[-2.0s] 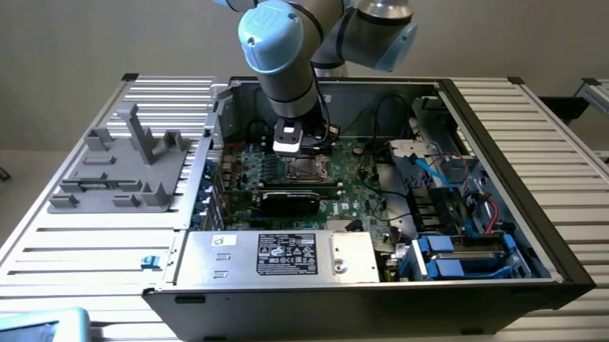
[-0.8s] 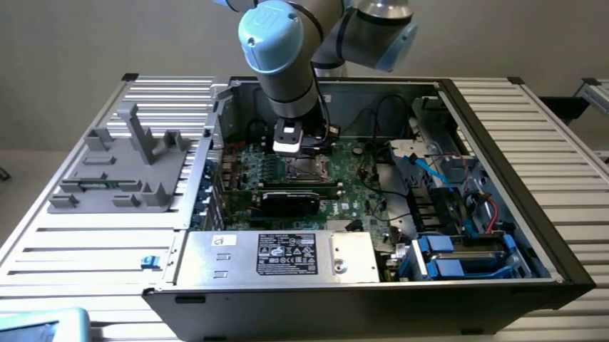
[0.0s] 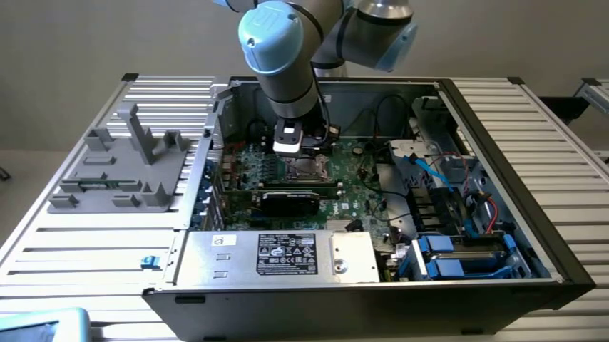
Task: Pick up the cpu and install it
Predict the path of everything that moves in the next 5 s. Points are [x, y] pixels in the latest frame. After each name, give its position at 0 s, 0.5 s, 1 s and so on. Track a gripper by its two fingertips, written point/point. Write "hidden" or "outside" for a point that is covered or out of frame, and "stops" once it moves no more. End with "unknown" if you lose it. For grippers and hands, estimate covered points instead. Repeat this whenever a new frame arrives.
gripper: [313, 152]/[313, 153] [313, 153]/[314, 153] [313, 152]/[314, 153] [313, 152]/[314, 152] [313, 152]/[314, 152] [313, 152]/[314, 152] [313, 150]/[314, 151] [313, 147]/[314, 147] [313, 141]/[314, 141] [310, 139]/[311, 139] [306, 144]/[306, 144]

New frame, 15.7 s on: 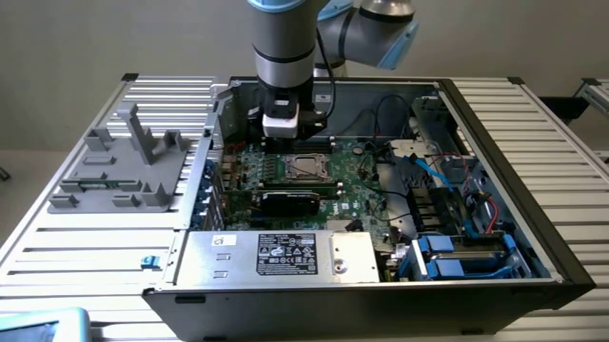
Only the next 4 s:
gripper: [289, 149]/[289, 149] [287, 152]/[288, 152] [287, 152]/[288, 152] [287, 153]/[288, 153] [288, 154]/[289, 154] [289, 156]/[289, 156] [288, 159]/[289, 159] [288, 162]/[289, 162] [289, 164]/[290, 164]

